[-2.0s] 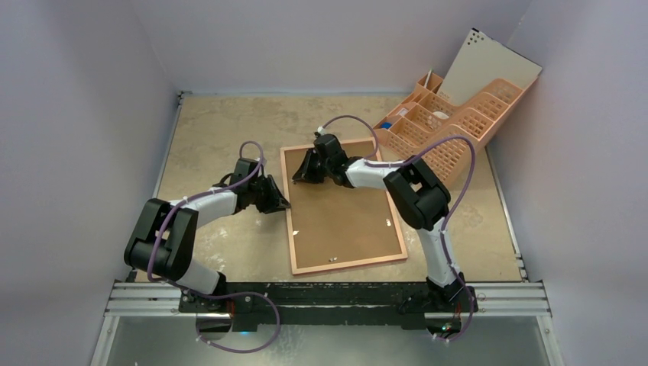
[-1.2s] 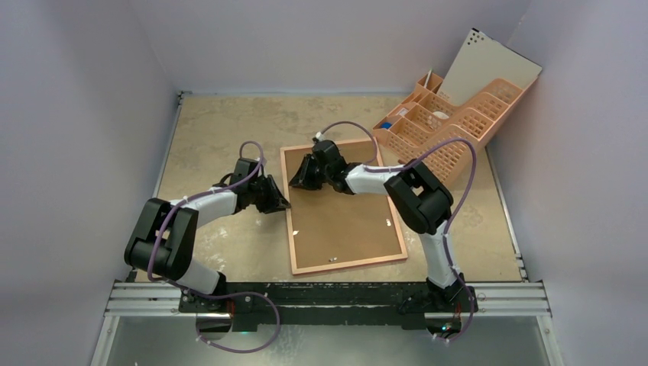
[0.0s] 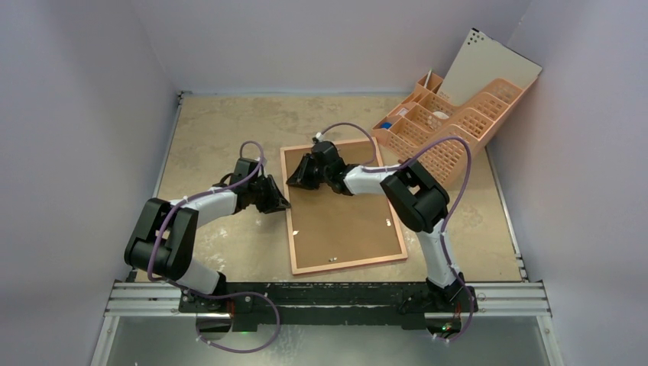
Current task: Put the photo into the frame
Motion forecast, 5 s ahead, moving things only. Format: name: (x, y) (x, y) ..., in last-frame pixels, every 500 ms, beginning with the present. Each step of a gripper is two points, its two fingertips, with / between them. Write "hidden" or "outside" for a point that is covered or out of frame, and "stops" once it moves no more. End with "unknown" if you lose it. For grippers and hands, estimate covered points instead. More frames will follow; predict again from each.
robot's left gripper: (285, 207)/(289, 205) (285, 207)/(289, 205) (285, 207)/(289, 205) (285, 207)/(289, 205) (283, 208)/(289, 205) (284, 207)/(289, 205) (284, 207)/(289, 205) (284, 207)/(289, 205) (277, 211)/(289, 206) (277, 228)/(289, 223) (280, 226)/(291, 222)
robot's right gripper: (288, 182)/(291, 183) (288, 181)/(289, 181) (285, 180)/(289, 181) (285, 178)/(288, 180) (284, 160)/(290, 163) (291, 176)/(297, 179) (285, 178)/(291, 181) (282, 177)/(290, 182) (318, 161)/(333, 167) (386, 195)/(408, 206) (383, 210)/(402, 216)

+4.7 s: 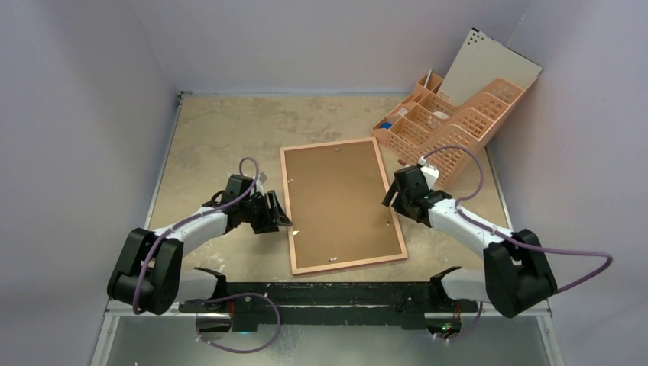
robot's left gripper: (279, 228)/(290, 223) (281, 225)/(292, 221) (282, 224)/(293, 219) (282, 224)/(293, 219) (282, 224)/(293, 219) (282, 223)/(292, 219) (277, 225)/(289, 220) (278, 225)/(289, 221) (272, 217)/(284, 212) (259, 204)/(274, 196) (260, 200)/(275, 192)
robot's right gripper: (388, 201)/(409, 211) (384, 211)/(401, 217) (387, 218)/(403, 223) (388, 220)/(398, 223) (390, 220)/(397, 222) (389, 220)/(395, 222) (385, 224)/(393, 227) (384, 218)/(389, 220) (379, 221)/(384, 222) (378, 203)/(398, 210) (369, 181)/(384, 185)

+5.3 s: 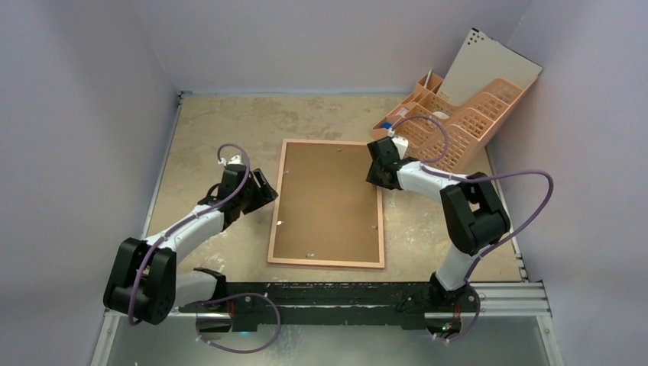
robot's left gripper: (260, 201)/(276, 194) (261, 202)/(276, 195) (261, 202)/(277, 195) (261, 202)/(277, 195) (263, 204)/(277, 198) (271, 205)/(277, 202) (273, 205)/(278, 203) (273, 205)/(278, 203) (273, 205)/(278, 203) (270, 210)/(279, 206) (263, 212)/(276, 206)
robot's right gripper: (374, 178)/(384, 181) (375, 176)/(384, 180) (376, 176)/(383, 178) (371, 169)/(386, 175) (343, 145)/(354, 150) (337, 146)/(345, 153) (334, 142)/(341, 148) (334, 140)/(340, 146) (335, 138)/(342, 145) (341, 129)/(351, 135) (377, 190)/(395, 200)

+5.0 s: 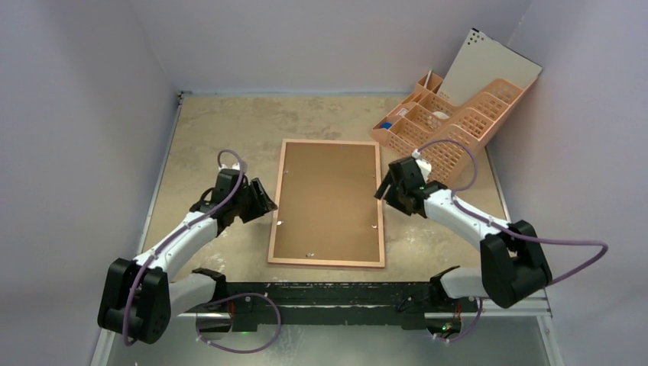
wooden picture frame: (329, 203) (329, 203) (314, 199) (288, 183) (284, 181) (283, 181) (280, 175) (278, 174) (278, 174) (278, 174) (282, 179)
robot's left gripper: (263, 212)/(275, 207) (259, 219)/(272, 212) (247, 222)/(262, 211) (228, 229)/(244, 215) (231, 229)/(244, 216) (230, 225)/(234, 220) (223, 213)/(226, 210) (220, 191)/(222, 190) (214, 218)/(229, 205) (224, 216)/(238, 203) (229, 217)/(243, 205)
robot's right gripper: (379, 195)/(397, 205) (374, 212)/(391, 222) (348, 216)/(363, 223) (315, 205)/(330, 211) (316, 199)/(331, 203) (320, 201)/(336, 205) (315, 190)/(331, 192) (314, 150)/(331, 151) (321, 122)/(342, 119) (322, 134)/(342, 128) (326, 149)/(343, 140)

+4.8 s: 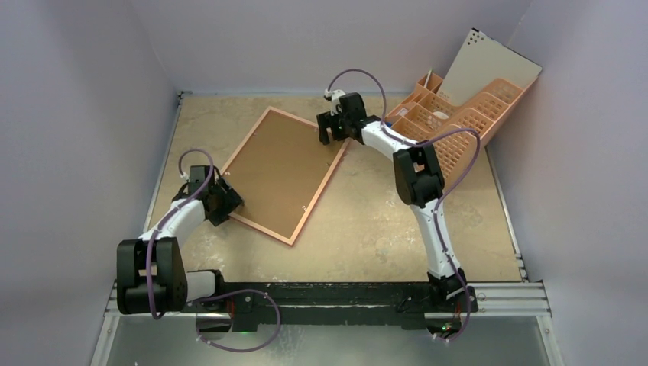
wooden picture frame: (278, 174) (289, 190) (299, 198) (301, 200) (301, 200) (301, 200) (301, 200) (301, 200) (301, 200) (298, 194) (295, 188)
robot's left gripper: (228, 216)/(242, 203) (228, 220)/(243, 210) (234, 215)/(248, 205) (224, 205)/(241, 195) (230, 213)/(242, 206) (231, 212)/(238, 207) (231, 213)/(236, 209) (222, 200)/(234, 192) (239, 156)/(252, 151) (249, 169)/(260, 163) (237, 184)/(249, 176)
robot's right gripper: (321, 140)/(339, 132) (340, 171)/(357, 164) (357, 198)/(377, 194) (351, 169)/(373, 168) (348, 171)/(369, 171) (345, 172)/(366, 172) (344, 172)/(364, 172) (347, 180)/(367, 181) (355, 209)/(375, 212) (349, 221)/(366, 225) (333, 194)/(351, 198)

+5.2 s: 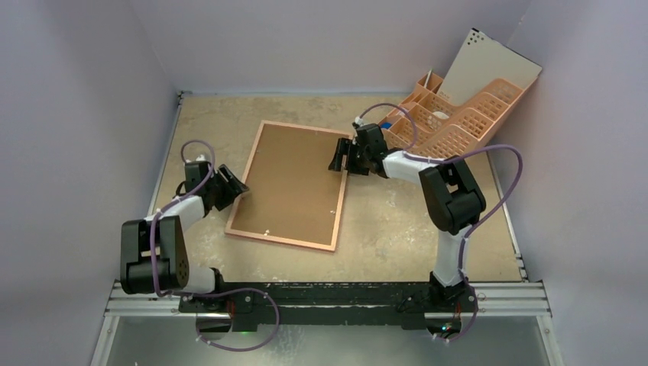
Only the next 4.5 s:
wooden picture frame: (294, 185) (305, 190) (314, 194) (314, 194) (314, 194) (312, 194) (309, 193) (308, 188) (307, 185) (307, 182)
robot's left gripper: (238, 200)/(250, 189) (260, 221)/(270, 211) (230, 205)/(244, 194) (211, 207)/(226, 195) (212, 214)/(226, 201) (217, 225)/(227, 213) (245, 225)/(255, 215) (259, 223)/(269, 215) (270, 217)/(274, 213) (265, 207)/(270, 204)
robot's right gripper: (328, 169)/(346, 172) (340, 164)/(360, 166) (276, 176)/(297, 173) (256, 202)/(270, 200) (256, 206)/(266, 204) (264, 203)/(264, 203) (261, 204)/(261, 203) (258, 193)/(259, 193) (261, 186)/(261, 186) (254, 166)/(272, 167)

